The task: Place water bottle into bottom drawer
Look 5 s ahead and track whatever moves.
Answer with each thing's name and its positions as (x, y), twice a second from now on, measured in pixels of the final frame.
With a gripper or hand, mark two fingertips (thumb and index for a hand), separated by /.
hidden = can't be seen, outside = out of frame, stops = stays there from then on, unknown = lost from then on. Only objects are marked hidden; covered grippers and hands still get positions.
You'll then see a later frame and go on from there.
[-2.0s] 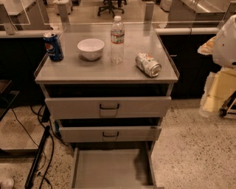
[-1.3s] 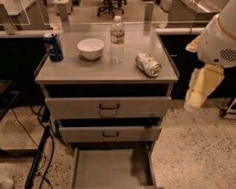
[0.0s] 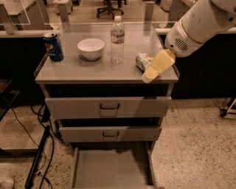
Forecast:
robot gripper with yellow fingers: (145, 80)/(167, 31) (137, 78)/(161, 31) (126, 66)/(154, 25) (120, 62)/(148, 23) (109, 58)/(136, 24) (99, 55)/(124, 24) (97, 53)/(121, 24) (102, 50)/(124, 25) (105, 49)/(125, 25) (107, 48)/(126, 26) (102, 47)/(122, 25)

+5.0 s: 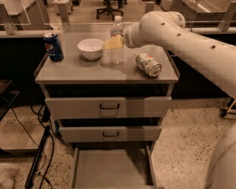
clear plastic water bottle: (117, 40) (117, 40) (117, 40) (116, 40) (115, 40) (116, 39) (119, 34) (131, 27) (138, 30) (145, 32) (150, 36)
robot gripper with yellow fingers: (102, 47)/(122, 25) (99, 45)/(118, 25) (100, 42)/(115, 27) (102, 40)/(112, 30) (105, 39)/(111, 32) (108, 37)/(112, 32) (111, 33)/(115, 28) (122, 26)/(126, 21) (129, 28)/(133, 22) (136, 29)/(140, 24) (139, 34)/(144, 28)

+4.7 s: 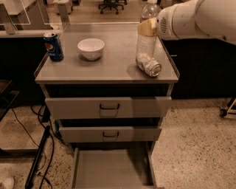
clear plastic water bottle: (148, 32) (151, 38) (153, 44) (150, 69) (147, 76) (139, 94) (131, 116) (126, 132) (123, 138) (118, 145) (115, 148)
robot gripper with yellow fingers: (138, 30)/(142, 24) (140, 36)/(145, 30) (142, 43)/(147, 37) (139, 67)/(143, 61) (136, 74)/(140, 68) (128, 91)/(132, 85) (121, 112)/(124, 107) (116, 128)/(119, 123) (113, 134)/(117, 129) (109, 140)/(112, 136) (106, 144)/(110, 140)

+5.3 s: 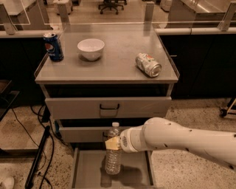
clear plastic water bottle: (114, 149) (111, 154) (109, 156) (108, 161) (107, 162) (107, 165) (108, 168) (110, 172) (112, 172) (114, 172) (117, 170)
robot gripper with yellow fingers: (105, 145)/(109, 141) (104, 149)/(107, 145) (102, 151)/(106, 147) (102, 156)/(106, 152) (101, 157)/(105, 153) (102, 159)/(106, 156) (103, 163)/(108, 159) (106, 166)/(111, 163) (107, 167)/(113, 165) (109, 167)/(116, 167) (113, 165)/(119, 166)

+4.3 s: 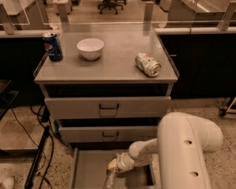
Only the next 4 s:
clear plastic water bottle: (112, 173) (116, 171) (119, 169) (121, 167) (120, 168) (118, 170) stops
robot gripper with yellow fingers: (108, 168)/(114, 167) (112, 166)/(118, 166) (115, 163)/(122, 165) (117, 162)/(124, 165) (115, 164)/(124, 167) (114, 166)/(122, 169) (112, 167)/(122, 171) stops
human hand: outside outside outside (4, 167)/(7, 167) (4, 170)/(8, 170) (5, 172)/(8, 172) (2, 177)/(4, 176) outside outside

